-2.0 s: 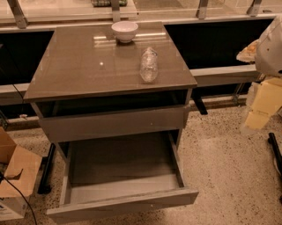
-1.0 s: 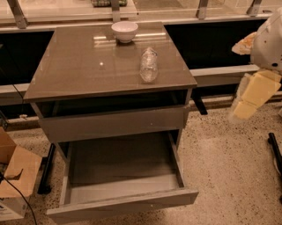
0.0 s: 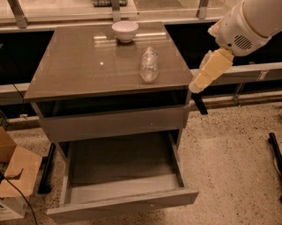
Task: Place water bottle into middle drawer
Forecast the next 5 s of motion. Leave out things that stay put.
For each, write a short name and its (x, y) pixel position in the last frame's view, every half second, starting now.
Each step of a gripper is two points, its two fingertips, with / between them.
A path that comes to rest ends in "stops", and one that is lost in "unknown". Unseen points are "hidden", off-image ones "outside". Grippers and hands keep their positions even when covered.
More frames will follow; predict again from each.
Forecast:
clear plastic water bottle: (149, 65) (149, 65) (149, 65) (149, 65) (149, 65) (149, 65) (149, 65) (148, 64) (144, 62) (137, 59) (132, 55)
robot gripper with yellow fingers: (193, 91)/(194, 81) (184, 93)/(185, 84) (171, 92)/(173, 83) (156, 90)/(159, 81) (147, 86)/(150, 77) (142, 83)/(145, 74) (139, 82)/(143, 72) (133, 78)/(137, 68) (130, 75)/(136, 65) (133, 70)/(138, 61) (134, 66)/(140, 56)

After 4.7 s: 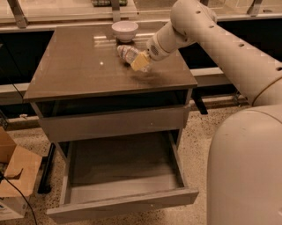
clear plastic water bottle: (134, 58) (131, 53) (134, 58) (140, 68) (150, 91) (145, 124) (141, 140) (137, 149) (131, 158) (128, 164) (128, 168)
robot gripper with yellow fingers: (133, 68)/(139, 59) (134, 65)/(140, 54) (142, 73)/(147, 57) (154, 85)/(158, 63) (167, 109)/(168, 84) (161, 140)/(163, 117) (156, 155)/(159, 134) (151, 163)/(154, 143) (144, 171)/(147, 153) (139, 176)/(143, 160) (137, 178)/(141, 164)

